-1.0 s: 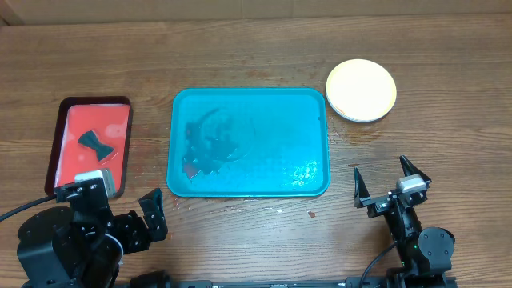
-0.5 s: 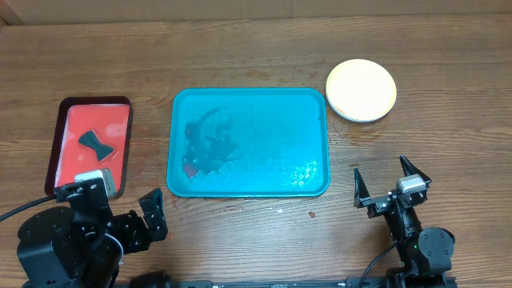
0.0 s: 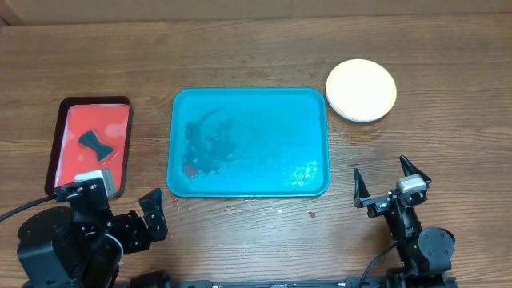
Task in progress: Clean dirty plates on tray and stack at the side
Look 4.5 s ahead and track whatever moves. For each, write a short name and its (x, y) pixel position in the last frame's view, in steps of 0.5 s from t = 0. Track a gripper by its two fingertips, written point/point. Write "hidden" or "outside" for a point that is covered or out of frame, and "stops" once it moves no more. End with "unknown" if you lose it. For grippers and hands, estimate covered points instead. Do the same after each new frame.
robot's left gripper: (105, 199)/(155, 186) (120, 179)/(169, 178) (151, 153)/(195, 164) (141, 162)/(182, 161) (141, 170)/(181, 166) stops

